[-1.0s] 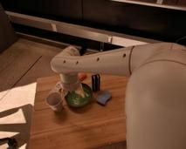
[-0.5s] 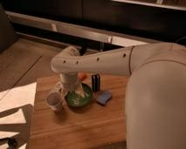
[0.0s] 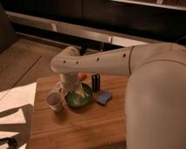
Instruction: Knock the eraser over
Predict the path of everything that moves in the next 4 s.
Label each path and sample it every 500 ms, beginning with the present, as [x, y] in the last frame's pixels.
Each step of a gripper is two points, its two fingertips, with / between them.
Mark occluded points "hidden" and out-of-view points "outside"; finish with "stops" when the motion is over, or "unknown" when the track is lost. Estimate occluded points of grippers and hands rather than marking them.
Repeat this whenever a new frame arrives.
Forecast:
robot's right gripper: [64, 98]/[83, 96] [64, 98]/[83, 96] [66, 98]/[81, 96] [76, 92]/[78, 92] [81, 87]/[82, 86] [86, 89]/[87, 88] [91, 89]/[92, 89] [92, 86]/[93, 86] [94, 79]/[95, 78]

